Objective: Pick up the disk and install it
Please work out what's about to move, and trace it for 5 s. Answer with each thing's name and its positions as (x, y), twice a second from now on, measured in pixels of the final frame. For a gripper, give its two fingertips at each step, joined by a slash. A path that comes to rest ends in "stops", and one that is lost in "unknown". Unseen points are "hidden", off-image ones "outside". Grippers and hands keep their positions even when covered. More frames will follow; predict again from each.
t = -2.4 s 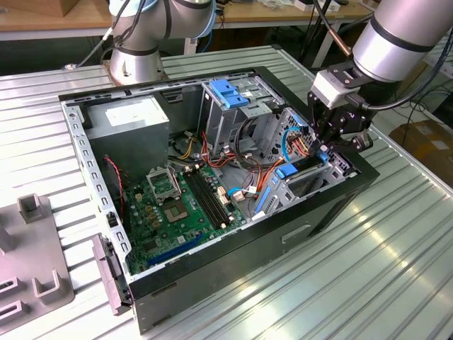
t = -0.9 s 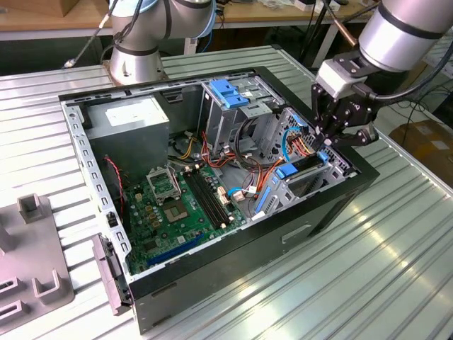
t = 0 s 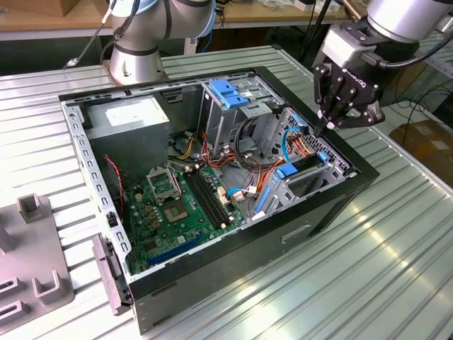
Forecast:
gripper: (322, 131)/(322, 131) (317, 128)/(317, 128) (311, 124)/(311, 124) (307, 122)/(314, 129) (301, 119)/(314, 130) (299, 121)/(312, 133) (302, 129)/(307, 133) (302, 129)/(307, 133) (306, 133)/(314, 139) (309, 137)/(317, 142) (307, 138)/(309, 140)

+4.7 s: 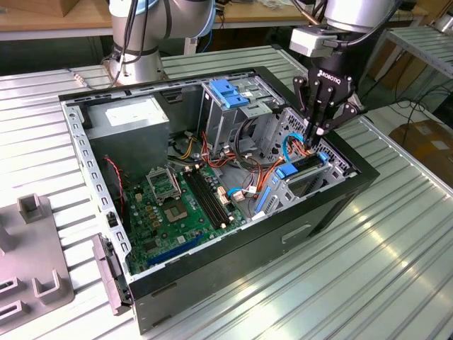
gripper: (311, 139)/(314, 141) (306, 139)/(308, 141) (309, 149)/(312, 151) stops

